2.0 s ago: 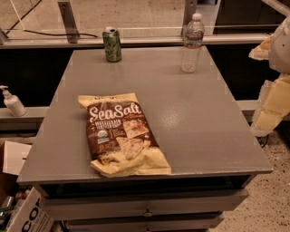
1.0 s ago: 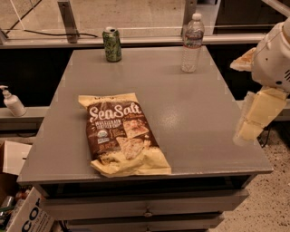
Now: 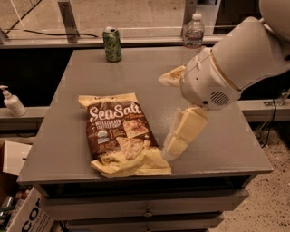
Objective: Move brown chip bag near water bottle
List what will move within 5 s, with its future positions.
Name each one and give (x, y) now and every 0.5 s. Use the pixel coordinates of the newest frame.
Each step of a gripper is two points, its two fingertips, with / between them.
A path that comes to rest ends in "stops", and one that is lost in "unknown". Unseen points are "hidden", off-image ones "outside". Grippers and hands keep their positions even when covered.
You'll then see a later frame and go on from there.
brown chip bag: (123, 135) (123, 135) (123, 135) (123, 135) (123, 135) (123, 135) (123, 135) (122, 133) (121, 131) (121, 130) (133, 128)
robot gripper: (159, 80)/(167, 158) (160, 82)/(166, 158) (167, 86)/(168, 159) (156, 86)/(153, 159) (141, 89)/(137, 162) (131, 101)/(126, 171) (126, 116)/(121, 173) (123, 124)/(119, 166) (124, 127)/(120, 155) (124, 130)/(121, 148) (136, 127)/(133, 143)

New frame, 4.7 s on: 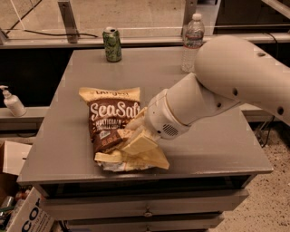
brown chip bag: (121, 130) (139, 128) (155, 126) (164, 122) (175, 110) (187, 100) (190, 94) (188, 89) (188, 85) stops
robot gripper: (124, 130)/(121, 148) (141, 126)/(140, 141) (157, 123)/(155, 135) (166, 118)/(163, 131) (176, 105)/(174, 118) (187, 96)/(185, 107) (190, 89)/(188, 99) (188, 85)/(186, 93) (188, 80)/(186, 88) stops

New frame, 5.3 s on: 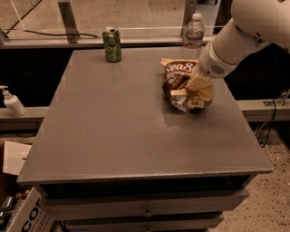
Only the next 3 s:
robot gripper: (187, 79)/(184, 87) (188, 78)/(184, 90) (189, 76)/(184, 99) (197, 66)/(187, 114) (203, 62)/(189, 114) (214, 66)/(199, 118) (229, 78)/(213, 132)

